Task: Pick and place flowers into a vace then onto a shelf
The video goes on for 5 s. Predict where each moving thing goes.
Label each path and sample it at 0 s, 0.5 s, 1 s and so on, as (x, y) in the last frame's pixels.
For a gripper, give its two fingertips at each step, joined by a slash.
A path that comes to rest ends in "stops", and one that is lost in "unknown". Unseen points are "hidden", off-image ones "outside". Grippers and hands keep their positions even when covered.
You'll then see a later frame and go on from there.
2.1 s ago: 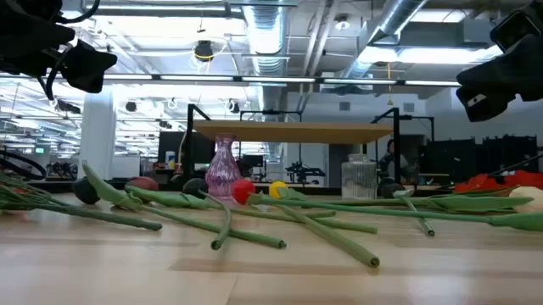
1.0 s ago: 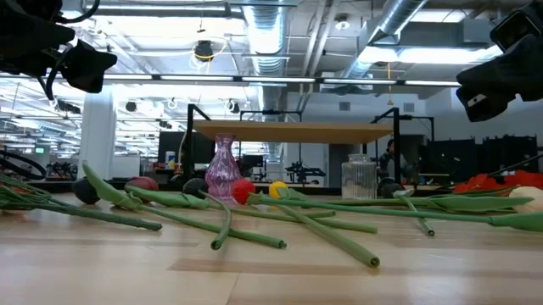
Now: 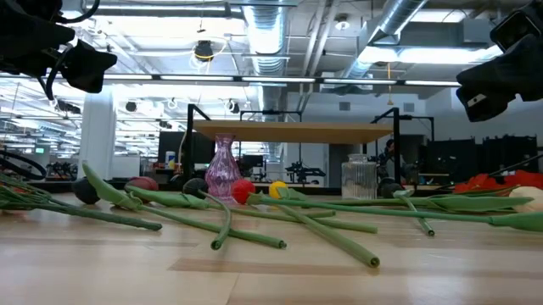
robot's left gripper: (113, 63)/(72, 41) (113, 62)/(72, 40) (113, 63)/(72, 41) (113, 63)/(72, 41) (113, 63)/(72, 41) (113, 63)/(72, 41) (113, 62)/(72, 40) (113, 61)/(72, 42) (113, 60)/(72, 43) (126, 44)/(97, 26) outside
robot's right gripper: (459, 81)/(459, 81) (459, 81)/(459, 81) (459, 81)/(459, 81) (459, 81)/(459, 81) (459, 81)/(459, 81) (459, 80)/(459, 80) (456, 78)/(456, 78) (455, 78)/(454, 79) (440, 49)/(437, 51) (434, 90)/(431, 93) (425, 104)/(423, 105)

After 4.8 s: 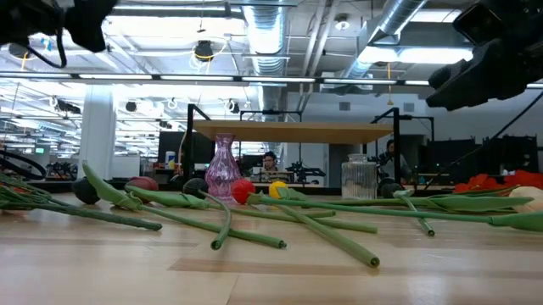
yellow tulip with green stem: (458, 218) (458, 218) (458, 218) (458, 218) (460, 218) (461, 219) (462, 204) (462, 177) (462, 151) (441, 108) (413, 74)
robot's right gripper: (430, 103)/(427, 104) (407, 95)/(406, 95) (399, 127)/(395, 128) (504, 148)/(493, 152) outside outside outside outside outside (497, 125)/(497, 125) (446, 81)/(446, 81)

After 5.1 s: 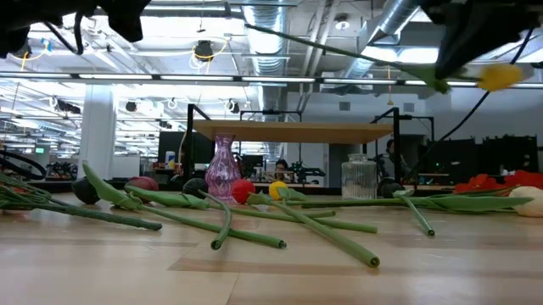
yellow tulip with green stem: (407, 67) (367, 37) (348, 14) (349, 17) (347, 25) (325, 19) (302, 13) (292, 16) (288, 15) (275, 8) (269, 4)
robot's left gripper: outside outside outside (292, 2)/outside (300, 13)/outside (298, 12)/outside (294, 28)/outside (291, 42)/outside (290, 43)/outside (295, 17)/outside (293, 25)/outside
robot's right gripper: (433, 75)/(433, 75) (391, 40)/(391, 39) (374, 15)/(374, 14) (367, 8)/(367, 7) (353, 30)/(353, 29) outside outside (320, 4)/(319, 3) (318, 3)/(318, 2) outside outside

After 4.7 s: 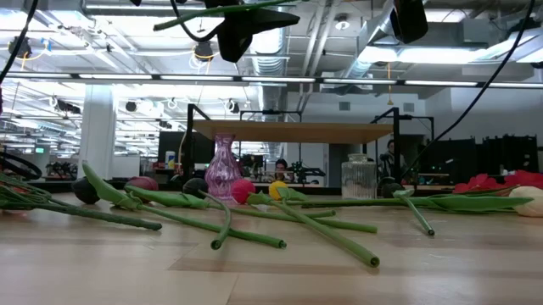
yellow tulip with green stem: (267, 3) (270, 4) (272, 5) (269, 9) (261, 16) (259, 16) (251, 17) (244, 18) (238, 20) (234, 25) (229, 32)
robot's left gripper: (295, 18)/outside (298, 34)/outside (308, 9)/outside outside outside outside outside outside outside outside (250, 12)/(250, 11)
robot's right gripper: outside outside outside outside outside outside outside (387, 31)/(390, 28) (416, 89)/(420, 90) (421, 53)/(424, 58) (400, 100)/(405, 103)

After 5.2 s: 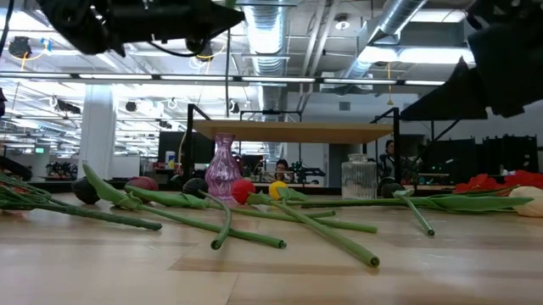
yellow tulip with green stem: (228, 36) (221, 44) (220, 47) (220, 49) (220, 49) (220, 49) (222, 47) (222, 47) (222, 49) (226, 50) (229, 52)
robot's left gripper: (243, 15)/(243, 15) (235, 25)/(235, 25) (235, 31)/(235, 31) (235, 34)/(235, 34) (235, 31)/(235, 31) (235, 33)/(235, 33) (237, 24)/(237, 24) (237, 28)/(237, 27) (238, 31)/(238, 31) (237, 27)/(237, 26) (242, 32)/(242, 32)
robot's right gripper: (401, 117)/(406, 117) (390, 116)/(397, 116) (390, 115)/(396, 115) (390, 115)/(396, 115) (389, 114)/(395, 114) (389, 114)/(395, 114) (389, 114)/(395, 114) (389, 118)/(394, 119) stops

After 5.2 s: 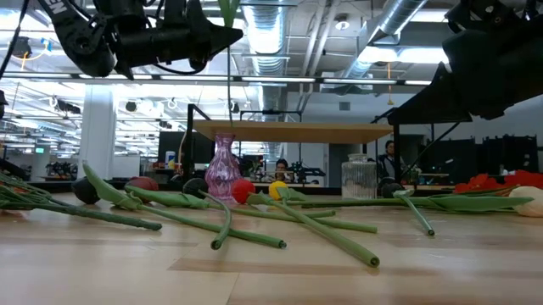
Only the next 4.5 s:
yellow tulip with green stem: (229, 53) (228, 55) (228, 57) (227, 62) (224, 75) (221, 89) (218, 90) (215, 91) (212, 97) (211, 99)
robot's left gripper: (242, 34)/(242, 34) (242, 38)/(242, 38) (242, 41)/(242, 41) (242, 44)/(244, 40) (240, 53)/(245, 46) (227, 50)/(234, 42) (217, 41)/(226, 36) (217, 48)/(227, 42) (213, 58)/(224, 51) (209, 62)/(221, 57)

